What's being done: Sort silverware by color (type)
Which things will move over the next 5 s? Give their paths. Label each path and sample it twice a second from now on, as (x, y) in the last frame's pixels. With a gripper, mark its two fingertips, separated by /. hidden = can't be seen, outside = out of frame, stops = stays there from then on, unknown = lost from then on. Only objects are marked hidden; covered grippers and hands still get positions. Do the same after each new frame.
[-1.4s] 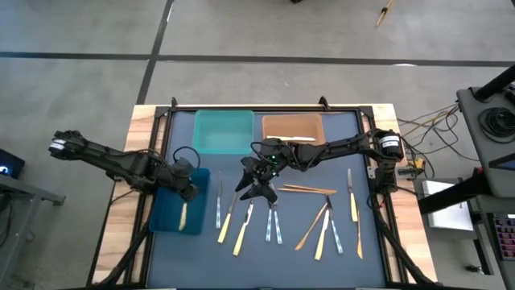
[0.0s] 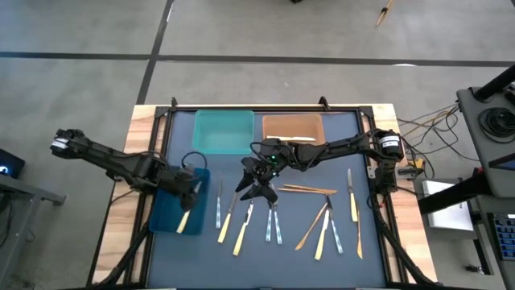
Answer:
cream-handled knife: (190, 207) (184, 205) (179, 202) (173, 200) stops
robot's left gripper: (196, 197)/(196, 199) (194, 206)/(194, 206) (192, 205)/(192, 205) (187, 202)/(187, 202) (184, 197)/(184, 197) (179, 192)/(179, 192) (179, 189)/(179, 189) (185, 186)/(185, 186) (217, 183)/(217, 183) (208, 176)/(208, 176) (206, 172)/(206, 172)
robot's right gripper: (241, 200)/(237, 193) (241, 200)/(237, 193) (241, 200)/(237, 193) (241, 200)/(237, 193) (241, 202)/(237, 195) (242, 202)/(237, 195) (242, 202)/(237, 195) (243, 202)/(240, 195) (248, 205)/(249, 198) (255, 208)/(259, 204) (266, 207)/(271, 204)

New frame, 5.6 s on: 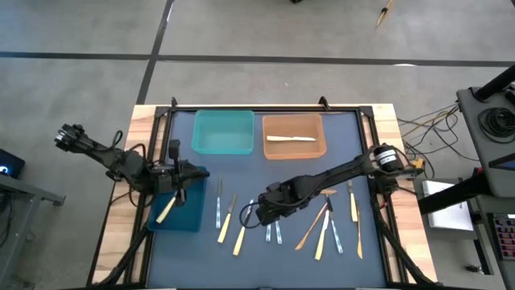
blue-handled fork: (277, 220) (277, 220) (277, 220) (277, 220) (277, 220) (277, 219) (279, 216) (280, 213) (279, 208) (267, 181) (244, 138)
robot's left gripper: (209, 173)/(209, 173) (210, 173)/(210, 173) (211, 173)/(211, 173) (211, 173)/(211, 173) (211, 172)/(211, 172) (211, 172)/(211, 172) (211, 172)/(211, 172) (211, 172)/(211, 172) (211, 172)/(211, 172) (210, 172)/(210, 172) (206, 162)/(206, 162)
robot's right gripper: (274, 217)/(280, 215) (272, 221)/(278, 218) (276, 218)/(282, 215) (275, 216)/(280, 213) (275, 217)/(281, 214) (276, 217)/(282, 214) (279, 218)/(284, 214) (282, 216)/(282, 216) (280, 212)/(280, 212) (271, 185)/(271, 185) (243, 137)/(243, 137)

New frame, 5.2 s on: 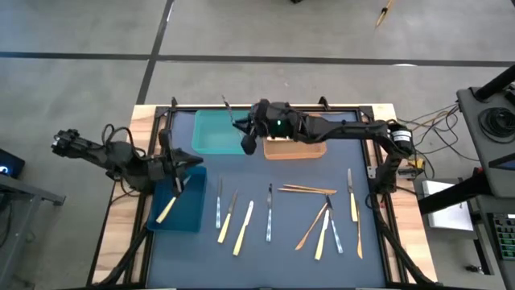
blue-handled fork: (234, 120) (228, 115) (222, 111) (218, 113) (220, 122) (224, 126) (226, 127) (226, 128) (227, 129) (225, 134) (224, 138)
robot's left gripper: (203, 160)/(203, 160) (210, 134)/(210, 134) (200, 110)/(200, 110) (190, 108)/(190, 108) (191, 109)/(191, 109) (195, 110)/(195, 110) (198, 111)/(198, 111) stops
robot's right gripper: (234, 123)/(234, 123) (229, 103)/(229, 102) (220, 103)/(220, 103) (218, 117)/(218, 116) (223, 125)/(223, 125) (228, 129)/(228, 128) (230, 130)/(230, 129) stops

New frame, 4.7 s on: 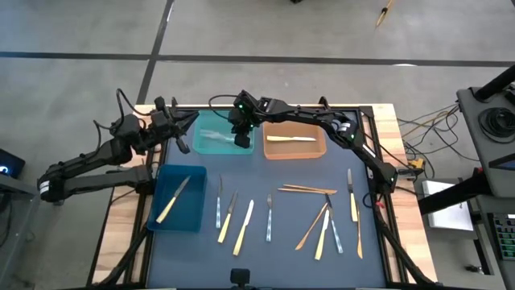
robot's left gripper: (199, 112)/(199, 112) (199, 113)/(199, 113) (207, 117)/(207, 117) (219, 122)/(219, 122) (225, 135)/(225, 135) (225, 135)/(225, 135) (225, 136)/(225, 136) (229, 140)/(229, 140) (230, 140)/(230, 140) (229, 134)/(229, 134) (231, 130)/(231, 130)
robot's right gripper: (232, 132)/(232, 131) (232, 132)/(232, 131) (233, 126)/(233, 124) (244, 128)/(244, 127) (259, 140)/(259, 138) (263, 143)/(263, 141) stops

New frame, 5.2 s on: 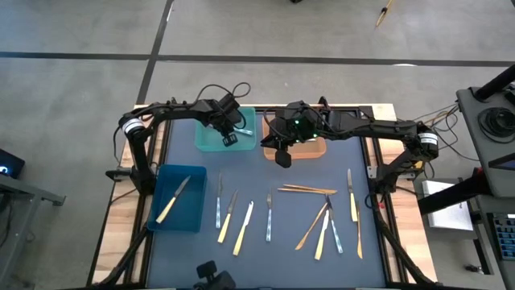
robot's left gripper: (231, 130)/(231, 130) (235, 131)/(235, 131) (233, 150)/(233, 150) (230, 159)/(230, 159) (234, 159)/(234, 159) (235, 158)/(235, 158) (235, 157)/(235, 157) stops
robot's right gripper: (261, 146)/(261, 144) (263, 154)/(263, 152) (267, 172)/(268, 170) (278, 184)/(278, 183) (293, 195)/(293, 194) (286, 195)/(286, 193) (286, 195)/(285, 189) (285, 196)/(285, 190) (286, 195)/(286, 190) (286, 193)/(286, 193) (281, 190)/(281, 189)

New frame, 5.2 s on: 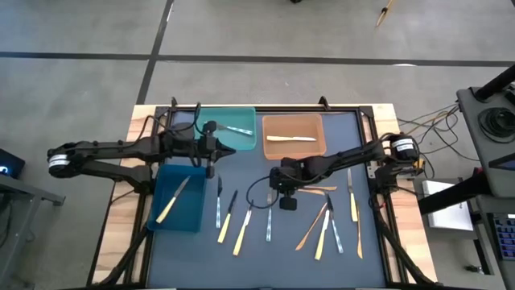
slim copper-colored knife: (300, 189) (288, 166) (285, 151) (287, 142) (289, 139) (290, 141) (291, 143) (297, 156) (303, 169) (306, 174) (306, 174)
robot's left gripper: (235, 151)/(235, 151) (234, 141)/(234, 141) (226, 116)/(226, 116) (220, 107)/(220, 107) (216, 102)/(216, 102) stops
robot's right gripper: (279, 187)/(279, 187) (266, 171)/(266, 171) (270, 135)/(270, 134) (274, 133)/(274, 133) (274, 129)/(274, 129) (274, 134)/(274, 133) (276, 143)/(276, 143) (282, 176)/(282, 176) (287, 174)/(287, 174) (286, 175)/(286, 172) (274, 159)/(275, 154)

